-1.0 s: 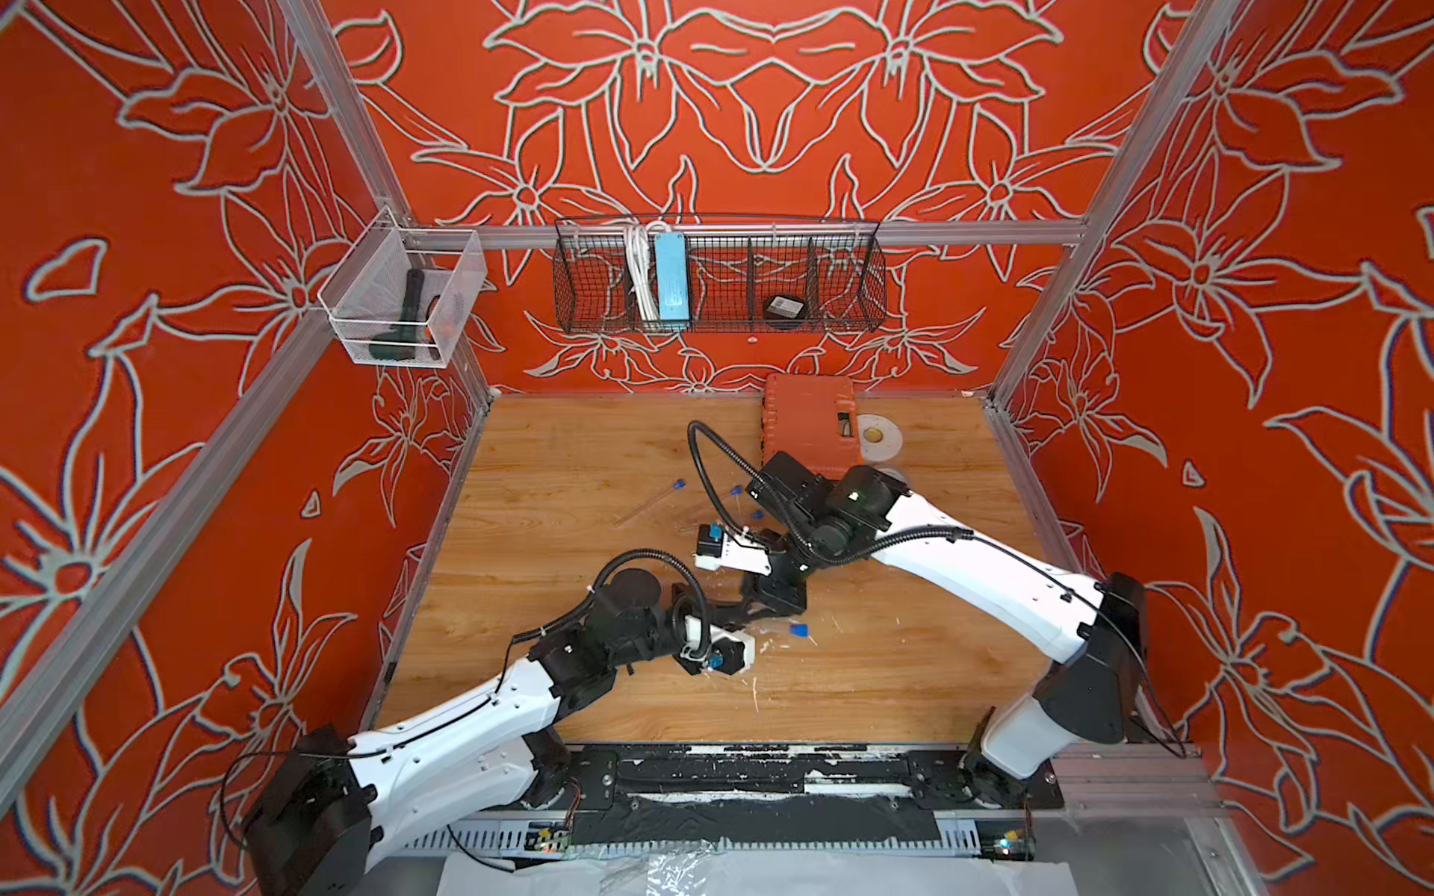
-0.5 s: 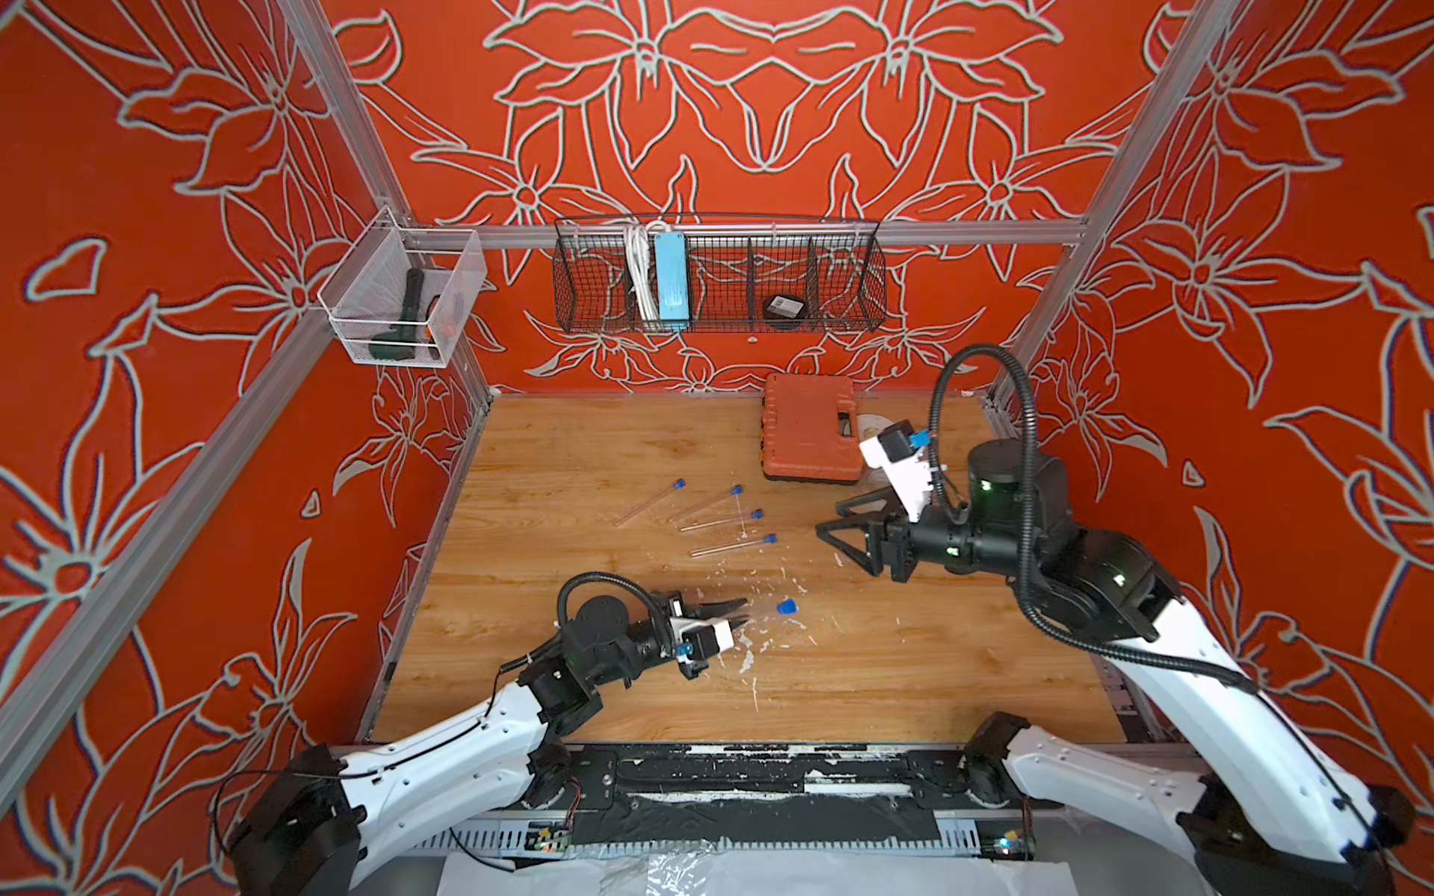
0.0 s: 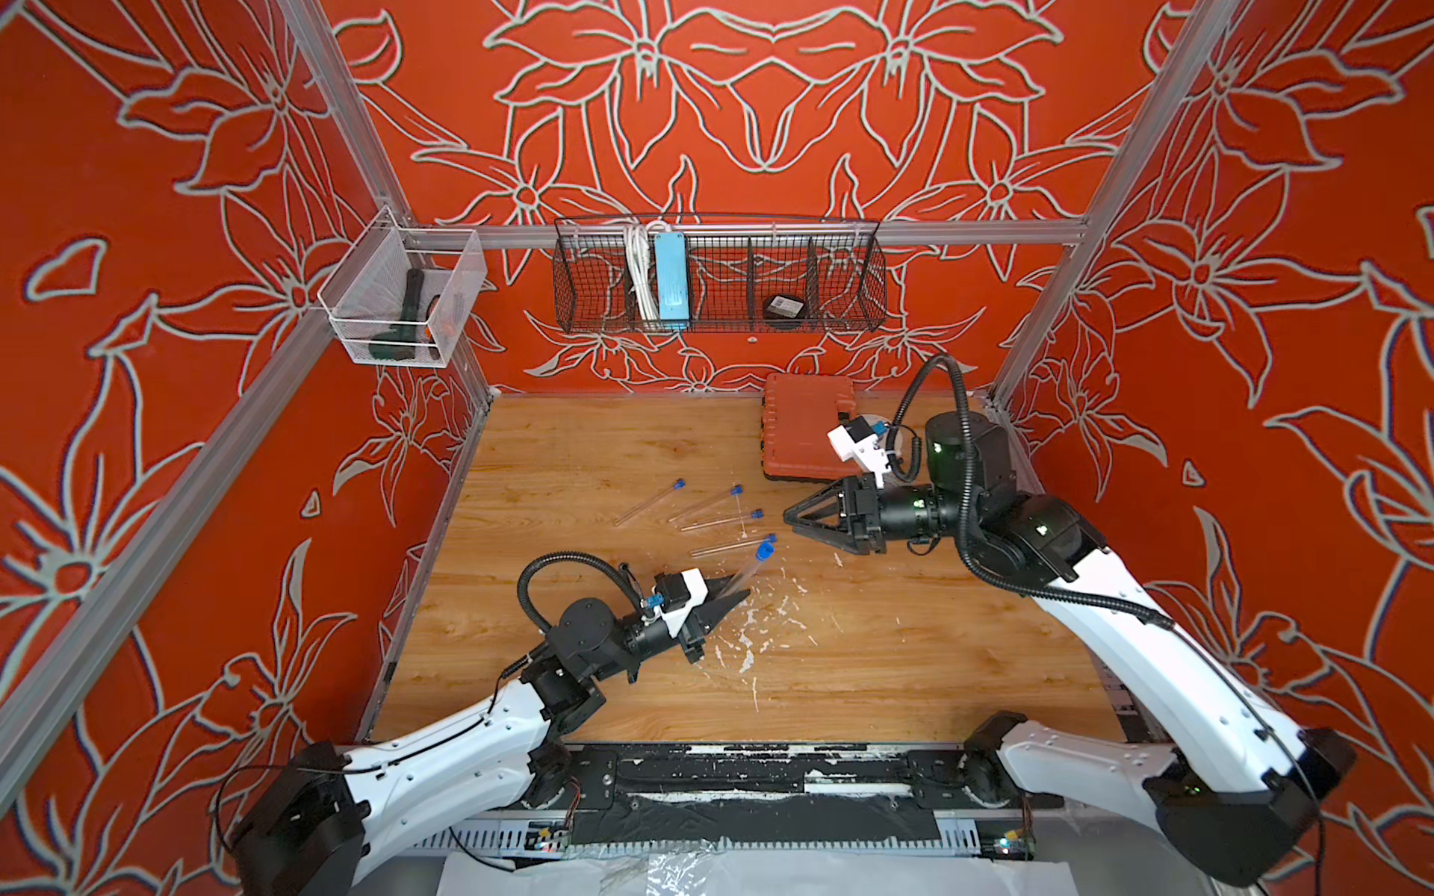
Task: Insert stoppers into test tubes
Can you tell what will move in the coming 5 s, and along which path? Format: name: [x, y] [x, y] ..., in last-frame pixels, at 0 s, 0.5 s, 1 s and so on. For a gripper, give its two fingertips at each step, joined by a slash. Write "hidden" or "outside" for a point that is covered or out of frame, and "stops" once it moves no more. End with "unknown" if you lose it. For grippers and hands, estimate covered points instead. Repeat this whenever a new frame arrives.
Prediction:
clear test tube with blue stopper: [742, 576] [744, 569] [745, 564] [752, 550] [762, 520] [753, 549] [744, 571] [742, 586] stops
left gripper: [742, 576]/[751, 591] [749, 566]/[758, 582] [754, 563]/[763, 578] [758, 551]/[768, 566] [760, 517]/[768, 538] [753, 542]/[760, 553] [742, 564]/[742, 578] [740, 579]/[737, 595] [741, 579]/[737, 596] [725, 564]/[724, 584] [647, 522]/[661, 529]
right gripper: [782, 515]/[791, 529] [773, 519]/[777, 532] [762, 523]/[769, 534] [769, 504]/[775, 516] [795, 470]/[798, 484] [854, 473]/[858, 484] [860, 508]/[863, 517] [863, 511]/[865, 520] [864, 512]/[866, 521] [879, 517]/[881, 527] [926, 516]/[922, 535]

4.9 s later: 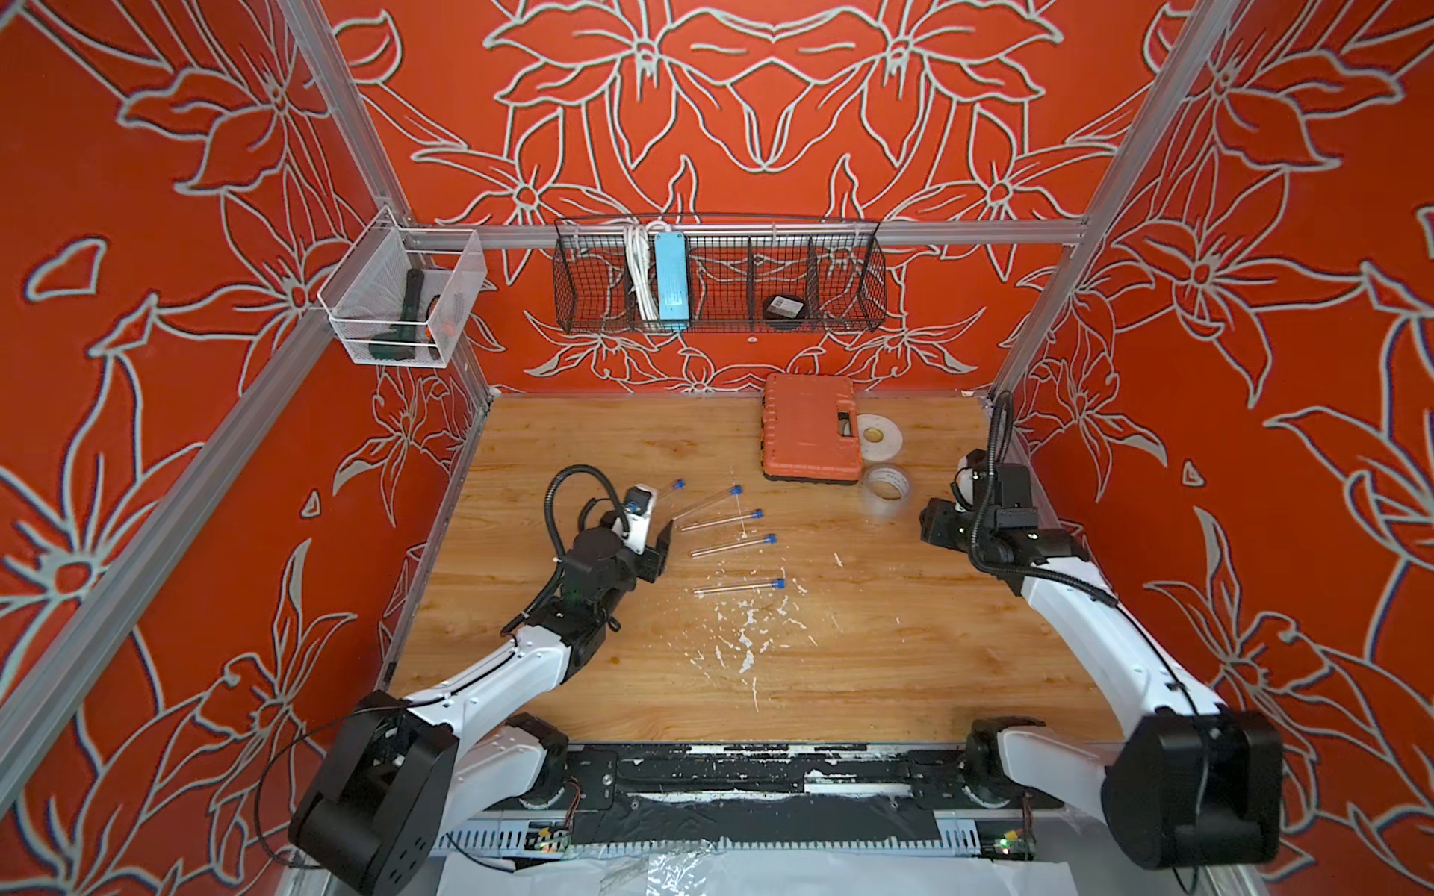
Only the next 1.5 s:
left gripper: [659, 517]/[672, 526] [598, 540]/[614, 538] [593, 537]/[616, 537] [583, 530]/[613, 530]

